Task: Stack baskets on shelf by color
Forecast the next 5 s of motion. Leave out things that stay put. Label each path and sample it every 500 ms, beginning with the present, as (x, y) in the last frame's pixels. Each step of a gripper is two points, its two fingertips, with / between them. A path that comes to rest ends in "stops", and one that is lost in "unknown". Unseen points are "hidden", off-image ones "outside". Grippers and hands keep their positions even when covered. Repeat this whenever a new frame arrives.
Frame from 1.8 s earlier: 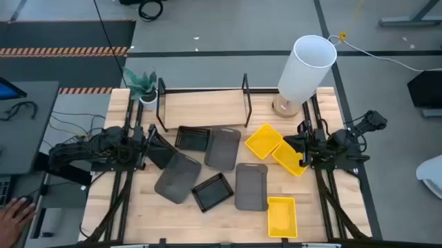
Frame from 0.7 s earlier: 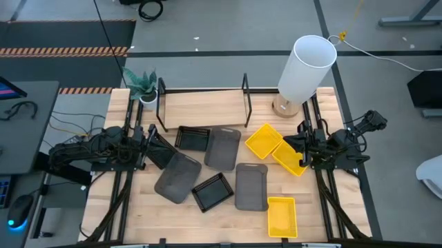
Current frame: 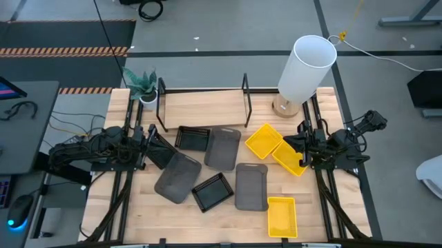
grey plastic tray: (178, 178) (178, 178) (178, 178) (178, 178) (178, 178) (178, 178) (178, 178) (177, 177) (176, 175) (180, 169) (199, 153)
robot's left gripper: (168, 148)/(168, 149) (168, 146)/(167, 147) (169, 160)/(168, 160) (163, 186)/(163, 186) (166, 191)/(164, 193) (165, 193)/(162, 202) (167, 195)/(164, 204) (167, 195)/(165, 201) (163, 200)/(163, 200) (167, 192)/(167, 192) (193, 167)/(193, 167)

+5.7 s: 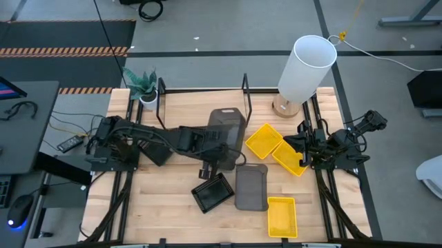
grey plastic tray: (224, 131) (223, 138) (220, 144) stops
grey plastic tray: (251, 187) (251, 187) (251, 187) (251, 187) (251, 187) (251, 187) (251, 186) (252, 184) (251, 177) (244, 155) (234, 140)
robot's left gripper: (220, 157)/(220, 157) (218, 163)/(218, 163) (213, 163)/(213, 166) (223, 163)/(223, 173) (242, 189)/(242, 198) (255, 202)/(254, 213) (256, 204)/(255, 214) (253, 208)/(253, 209) (253, 203)/(253, 203) (243, 180)/(243, 180) (233, 162)/(233, 162)

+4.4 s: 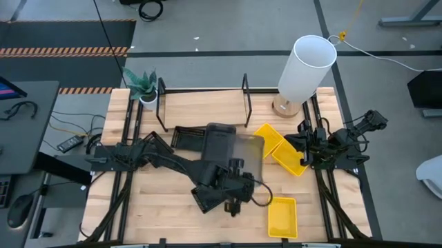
grey plastic tray: (218, 145) (218, 145) (218, 145) (218, 145) (218, 145) (218, 145) (218, 145) (218, 145) (218, 145) (216, 142) (220, 135)
grey plastic tray: (218, 147) (218, 147) (218, 147) (218, 147) (218, 147) (218, 147) (218, 147) (218, 147) (218, 147) (216, 144) (220, 137)
grey plastic tray: (246, 159) (236, 141) (224, 132) (220, 133) (219, 138) (219, 142) (219, 143) (219, 143) (219, 143) (216, 140) (220, 133)
robot's left gripper: (245, 185)/(245, 185) (236, 165)/(236, 165) (222, 152)/(222, 152) (218, 160)/(218, 160) (220, 161)/(220, 161) (221, 156)/(221, 162) (222, 154)/(223, 163) (221, 160)/(221, 169) (218, 163)/(218, 168) (217, 165)/(217, 166) (222, 157)/(222, 158)

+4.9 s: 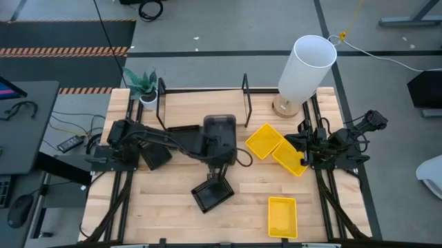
grey plastic tray: (220, 138) (220, 121) (213, 113) (206, 104) (198, 96) (193, 97) (187, 100) (181, 102) stops
grey plastic tray: (220, 141) (220, 123) (213, 115) (206, 107) (198, 99) (193, 100) (187, 102) (181, 105) stops
grey plastic tray: (220, 136) (220, 118) (213, 110) (206, 102) (198, 94) (193, 95) (187, 98) (181, 100) stops
robot's left gripper: (221, 161)/(222, 161) (221, 145)/(222, 146) (218, 129)/(219, 130) (212, 119)/(212, 119) (200, 116)/(201, 117) (195, 117)/(195, 117) (189, 119)/(189, 120) (184, 121)/(184, 122) (181, 117)/(182, 122) (174, 118)/(176, 124) (180, 116)/(182, 123)

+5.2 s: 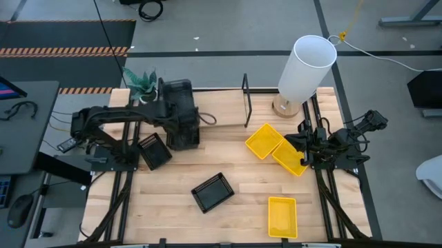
black mesh basket: (183, 137) (183, 137) (183, 138) (185, 141) (186, 143) (187, 151) (184, 161) (182, 170) (182, 174) stops
robot's left gripper: (185, 129)/(186, 135) (185, 144)/(186, 149) (181, 146)/(182, 152) (182, 153)/(182, 153) (184, 154)/(184, 154) (185, 159)/(186, 159) (183, 171)/(183, 172) (179, 180)/(180, 182) (171, 170)/(174, 175) (162, 151)/(163, 153) (158, 152)/(163, 155)

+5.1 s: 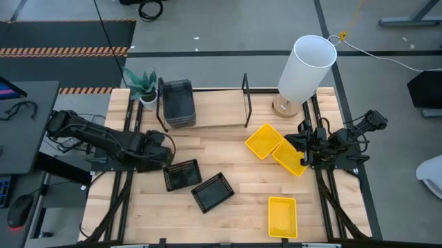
black mesh basket: (146, 155) (144, 155) (150, 154) (160, 153) (175, 155) (180, 170) (182, 174) stops
robot's left gripper: (158, 151)/(165, 154) (157, 154)/(164, 156) (164, 158)/(164, 158) (171, 160)/(171, 160) (180, 165)/(181, 165) (184, 181)/(185, 181) (184, 182)/(186, 189) (209, 178)/(211, 185) (213, 177)/(216, 186) (214, 182)/(215, 184) (216, 181)/(216, 181)

